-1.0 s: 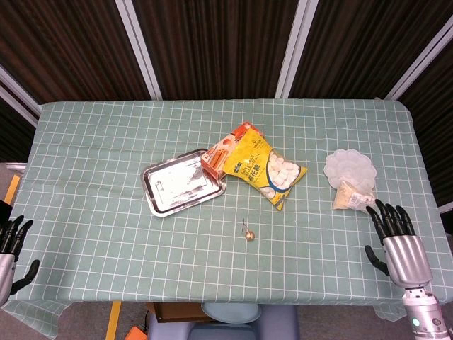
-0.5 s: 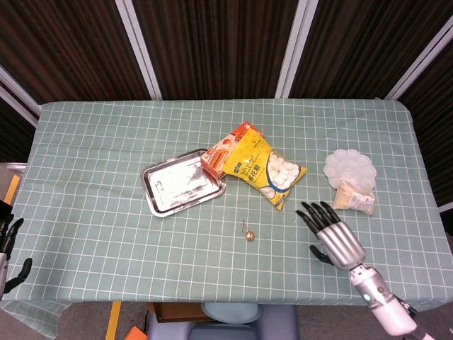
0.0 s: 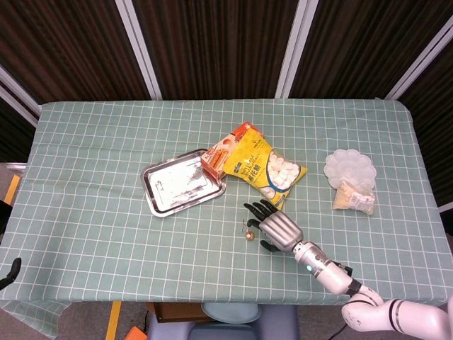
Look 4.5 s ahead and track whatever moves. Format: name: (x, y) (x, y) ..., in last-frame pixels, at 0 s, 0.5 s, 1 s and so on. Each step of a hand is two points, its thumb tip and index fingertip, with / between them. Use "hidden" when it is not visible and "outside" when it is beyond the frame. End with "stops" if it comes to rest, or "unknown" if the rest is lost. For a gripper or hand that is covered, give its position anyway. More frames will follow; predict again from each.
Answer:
small gold bell with string: (249, 235) (249, 236) (248, 237) (248, 237) (248, 236) (241, 229) (245, 232) (247, 235) (247, 237) (248, 239)
left robot hand: (18, 259)/(6, 220) (22, 260)/(12, 220) (23, 261)/(14, 220) (23, 261)/(13, 221) (23, 261)/(13, 221) (23, 261)/(14, 221) (24, 262)/(15, 222) (23, 263)/(15, 222) (25, 263)/(17, 222) (27, 263)/(19, 222)
right robot hand: (262, 242)/(248, 225) (257, 239)/(250, 232) (253, 238)/(249, 233) (251, 239)/(248, 235) (251, 237)/(247, 234) (244, 232)/(240, 227) (248, 234)/(244, 230) (250, 237)/(246, 233) (249, 239)/(245, 235) (254, 240)/(240, 220)

